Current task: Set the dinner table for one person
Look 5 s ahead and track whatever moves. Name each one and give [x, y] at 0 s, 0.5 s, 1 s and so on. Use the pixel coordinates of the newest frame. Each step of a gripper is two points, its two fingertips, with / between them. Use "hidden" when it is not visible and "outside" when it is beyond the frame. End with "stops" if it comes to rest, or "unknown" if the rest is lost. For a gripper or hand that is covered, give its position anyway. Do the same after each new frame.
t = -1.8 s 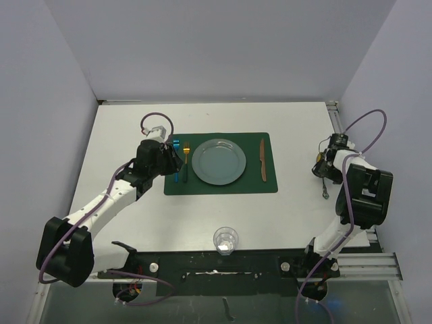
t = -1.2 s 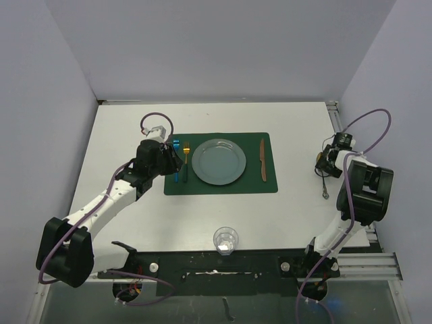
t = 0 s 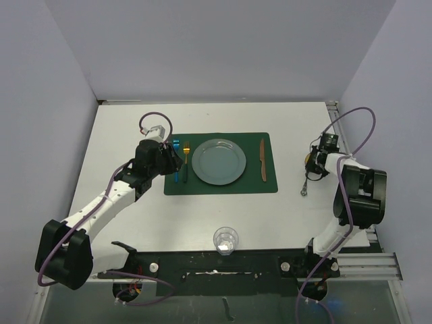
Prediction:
gold spoon with ornate handle: [307, 173] [293, 157] [262, 153] [252, 156] [249, 157] [251, 159] stops
robot's right gripper: [308, 169]/[310, 170] [295, 151]/[297, 152] [263, 145]/[264, 145] [251, 151]/[252, 151] [249, 153]/[250, 153] [251, 153]/[253, 154] [252, 153]/[254, 154] [253, 154]/[255, 154] [253, 154]/[261, 155] [252, 154]/[261, 154] [260, 147]/[269, 147]

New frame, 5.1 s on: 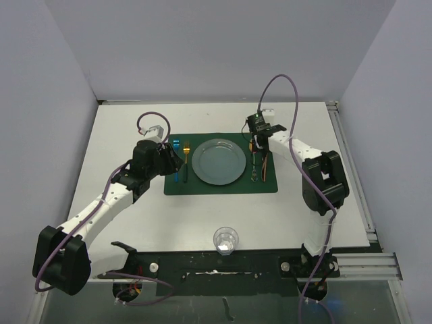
robot's left gripper: [176, 162]/[183, 161] [176, 162]/[183, 161] [176, 162]/[183, 161] [176, 162]/[183, 161] [178, 162]/[184, 161] [179, 162]/[185, 161] [179, 162]/[185, 161] [180, 161]/[186, 159] [187, 168]/[191, 167] [182, 167]/[186, 167] [181, 166]/[185, 165]
robot's right gripper: [261, 149]/[270, 149] [264, 164]/[272, 164] [262, 165]/[270, 165] [261, 165]/[267, 165] [262, 164]/[266, 164] [263, 164]/[266, 164] [262, 164]/[268, 164] [261, 161]/[269, 161] [245, 154]/[254, 153] [239, 201]/[249, 198] [230, 230]/[240, 226]

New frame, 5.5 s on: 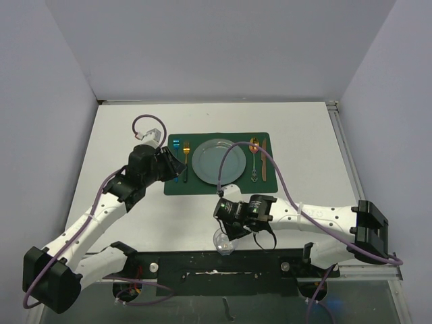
clear drinking glass: [225, 241] [224, 241] [229, 219] [238, 181] [248, 143] [250, 125] [252, 108] [256, 104] [258, 105] [257, 109] [257, 114]
robot's left gripper: [181, 167]/[185, 166] [180, 168]/[184, 166] [180, 170]/[184, 168] [179, 170]/[183, 169] [178, 169]/[182, 168] [173, 172]/[177, 170] [172, 173]/[176, 171] [171, 172]/[176, 171] [172, 173]/[177, 171] stops
robot's right gripper: [231, 235]/[239, 231] [233, 237]/[237, 235] [233, 236]/[235, 235] [240, 198]/[243, 197] [261, 142]/[264, 142] [262, 123]/[264, 123] [265, 100]/[267, 100] [265, 113]/[267, 113] [266, 105]/[268, 105] [265, 111]/[267, 111] [265, 116]/[267, 116]

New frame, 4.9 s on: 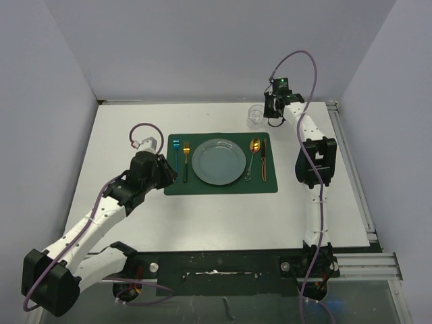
robot's left gripper: [173, 175]/[177, 174] [172, 175]/[177, 174] [172, 175]/[177, 174] [169, 176]/[174, 175] [167, 176]/[171, 175] [170, 178]/[174, 177] [173, 183]/[177, 181] [173, 182]/[177, 181] [175, 182]/[180, 181] [179, 184]/[183, 183] [180, 184]/[184, 182]
robot's right gripper: [265, 116]/[267, 116] [265, 116]/[267, 116] [265, 116]/[267, 116] [263, 116]/[265, 116] [261, 116]/[266, 117] [258, 117]/[265, 117] [251, 114]/[261, 114] [254, 108]/[264, 107] [251, 103]/[262, 102] [256, 146]/[261, 146] [248, 159]/[252, 158]

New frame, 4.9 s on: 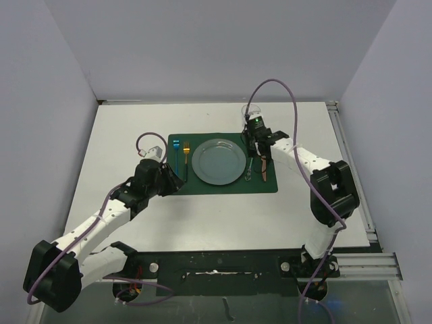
robot's right gripper: [251, 152]/[255, 152] [249, 165]/[254, 164] [253, 162]/[258, 161] [250, 161]/[255, 161] [249, 161]/[254, 161] [249, 161]/[252, 161] [255, 163]/[257, 163] [256, 165]/[258, 165] [255, 164]/[257, 164] stops

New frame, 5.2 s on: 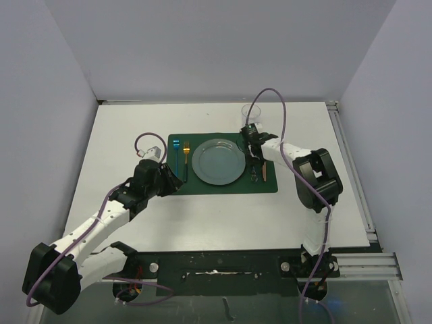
robot's left gripper: [178, 184]/[182, 182] [178, 184]/[182, 182] [178, 184]/[182, 183] [178, 185]/[182, 183] [178, 185]/[182, 183] [178, 185]/[182, 184] [178, 186]/[182, 184] [178, 185]/[182, 184] [175, 166]/[179, 165] [167, 162]/[172, 161] [163, 160]/[168, 159]
robot's right gripper: [251, 163]/[253, 162] [251, 163]/[253, 163] [252, 163]/[254, 163] [252, 163]/[254, 163] [253, 163]/[256, 163] [253, 164]/[258, 164] [256, 147]/[260, 147] [267, 163]/[268, 163] [267, 172]/[268, 171] [260, 176]/[262, 175] [260, 179]/[262, 178]

